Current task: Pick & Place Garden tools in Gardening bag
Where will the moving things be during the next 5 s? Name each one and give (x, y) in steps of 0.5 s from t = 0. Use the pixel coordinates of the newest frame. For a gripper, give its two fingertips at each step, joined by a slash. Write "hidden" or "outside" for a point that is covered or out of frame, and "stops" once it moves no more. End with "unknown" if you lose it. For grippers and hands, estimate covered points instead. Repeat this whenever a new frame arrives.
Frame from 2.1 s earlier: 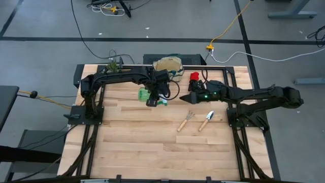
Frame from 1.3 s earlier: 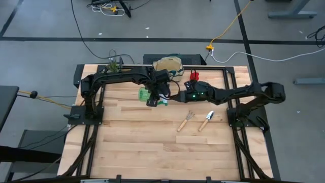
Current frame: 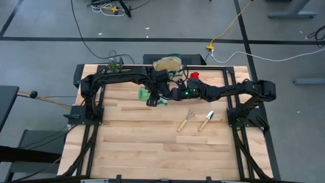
robot's left gripper: (160, 94)/(159, 99) (160, 94)/(159, 99) (160, 94)/(159, 99) (160, 94)/(159, 99) (160, 94)/(159, 99) (160, 94)/(159, 99) (160, 93)/(158, 100) (158, 92)/(156, 100) (159, 87)/(158, 94) (161, 85)/(161, 88) (161, 89)/(161, 89)

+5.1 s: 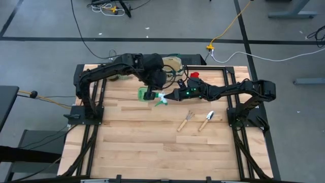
green spray bottle: (151, 95) (151, 95) (151, 90) (155, 81) (159, 73) (162, 65) (165, 57) (165, 56) (165, 53) stops
robot's left gripper: (161, 91)/(161, 91) (154, 85)/(154, 85) (148, 82)/(148, 82) (144, 80)/(144, 80) (130, 72)/(130, 72) (125, 75)/(125, 75) (120, 79)/(120, 79) stops
robot's right gripper: (164, 97)/(164, 97) (164, 97)/(164, 97) (163, 92)/(164, 93) (168, 84)/(169, 84) (176, 76)/(176, 76) (178, 67)/(178, 67) (180, 64)/(180, 64) (180, 63)/(180, 63) (180, 59)/(180, 59) stops

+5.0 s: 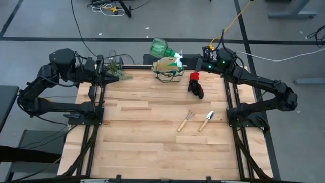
green spray bottle: (166, 52) (165, 52) (164, 54) (164, 54) (164, 55) (167, 55) (172, 50) (176, 42) (171, 44) stops
robot's right gripper: (180, 59)/(181, 59) (180, 60)/(180, 59) (180, 60)/(180, 59) (180, 60)/(180, 59) (180, 60)/(180, 59) (180, 64)/(181, 62) (187, 56)/(188, 55) (191, 50)/(191, 49) (185, 50)/(186, 49) (185, 49)/(186, 48) (184, 42)/(185, 41)

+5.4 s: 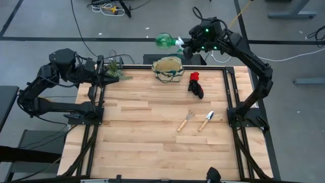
green spray bottle: (169, 43) (172, 52) (175, 60) (176, 62) (177, 62) (177, 61) (177, 62) (177, 64) stops
robot's right gripper: (182, 46)/(183, 46) (184, 55)/(185, 54) (185, 60)/(186, 59) (186, 60)/(186, 58) (188, 60)/(188, 58) (189, 57)/(189, 56) (185, 61)/(186, 60) (184, 63)/(184, 61) stops

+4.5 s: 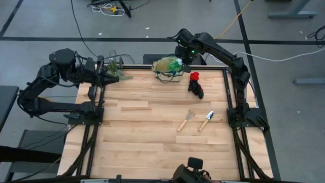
robot's right gripper: (184, 64)/(184, 62) (184, 64)/(184, 63) (186, 68)/(186, 67) (185, 68)/(186, 65) (184, 66)/(186, 60) (185, 63)/(187, 57) (177, 60)/(179, 54) (174, 66)/(176, 60) (168, 74)/(169, 67) (166, 87)/(168, 80) (177, 99)/(178, 91)

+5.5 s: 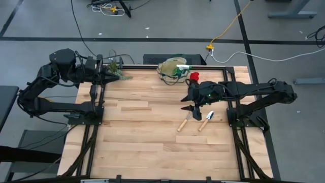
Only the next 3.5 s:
robot's right gripper: (181, 109)/(181, 102) (186, 112)/(185, 105) (189, 113)/(188, 106) (188, 115)/(186, 107) (188, 117)/(185, 107) (189, 118)/(185, 109) (188, 120)/(183, 112) (187, 124)/(182, 117)

